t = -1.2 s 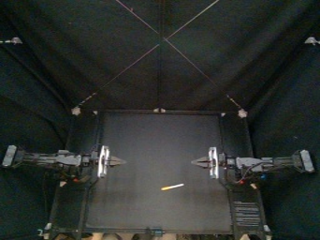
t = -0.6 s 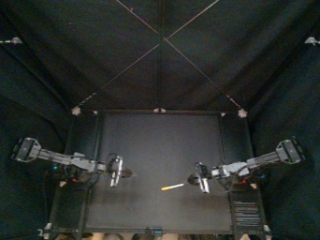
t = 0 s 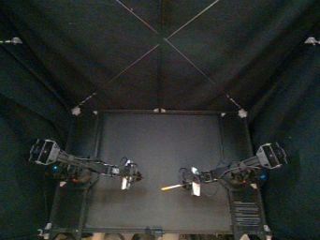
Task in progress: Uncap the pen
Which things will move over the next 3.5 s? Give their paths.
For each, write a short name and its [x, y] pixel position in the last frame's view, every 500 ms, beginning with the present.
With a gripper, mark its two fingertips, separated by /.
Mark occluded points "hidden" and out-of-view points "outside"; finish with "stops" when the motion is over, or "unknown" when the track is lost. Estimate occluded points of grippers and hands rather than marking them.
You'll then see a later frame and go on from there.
white pen with orange cap: [173, 187] [173, 187] [171, 186] [168, 183] [159, 173] [157, 171] stops
robot's left gripper: [143, 177]/[142, 183] [144, 174]/[142, 186] [144, 174]/[142, 186] [146, 166]/[146, 177] [148, 166]/[148, 177] stops
robot's right gripper: [186, 193]/[186, 186] [184, 193]/[183, 184] [183, 192]/[183, 184] [178, 188]/[178, 185] [168, 177]/[168, 175] [166, 176]/[166, 173] stops

